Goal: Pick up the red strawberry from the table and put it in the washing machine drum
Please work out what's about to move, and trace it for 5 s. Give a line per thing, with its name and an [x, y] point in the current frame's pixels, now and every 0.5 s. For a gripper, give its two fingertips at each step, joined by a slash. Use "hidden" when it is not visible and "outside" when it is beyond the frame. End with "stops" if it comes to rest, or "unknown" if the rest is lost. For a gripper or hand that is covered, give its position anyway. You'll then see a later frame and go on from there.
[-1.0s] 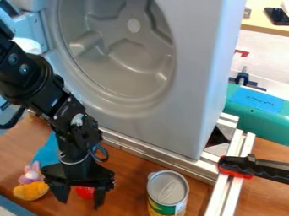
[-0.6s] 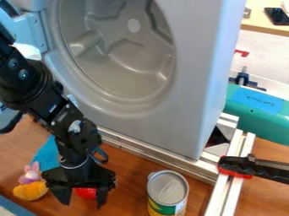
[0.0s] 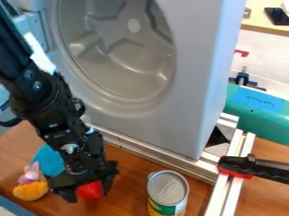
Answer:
red strawberry: [89, 189] [94, 186] [100, 184] [97, 164] [93, 144] [90, 124] [101, 89] [116, 79] [123, 80] stops
black robot gripper: [73, 202]/[106, 195] [80, 201]/[111, 192] [89, 200]/[112, 191] [86, 180]/[108, 173] [84, 160]/[105, 155] [81, 140]/[102, 138] [93, 104]/[111, 103] [110, 92]/[127, 91] [115, 93]/[134, 92] [96, 99]/[121, 99] [56, 113]/[85, 118]

